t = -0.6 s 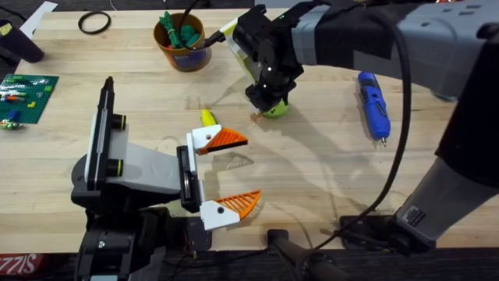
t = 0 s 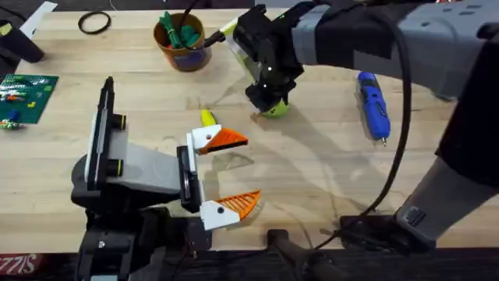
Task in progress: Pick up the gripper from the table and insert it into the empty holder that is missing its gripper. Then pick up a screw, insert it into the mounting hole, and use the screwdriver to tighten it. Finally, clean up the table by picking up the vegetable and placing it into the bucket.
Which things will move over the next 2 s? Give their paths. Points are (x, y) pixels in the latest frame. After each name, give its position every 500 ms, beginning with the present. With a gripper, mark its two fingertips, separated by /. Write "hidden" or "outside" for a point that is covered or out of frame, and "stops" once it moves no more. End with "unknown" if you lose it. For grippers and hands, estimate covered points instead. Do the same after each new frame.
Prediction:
right gripper: (261, 112)/(269, 108) (246, 125)/(287, 96) (252, 121)/(288, 98) (253, 120)/(285, 100) (254, 119)/(282, 101)

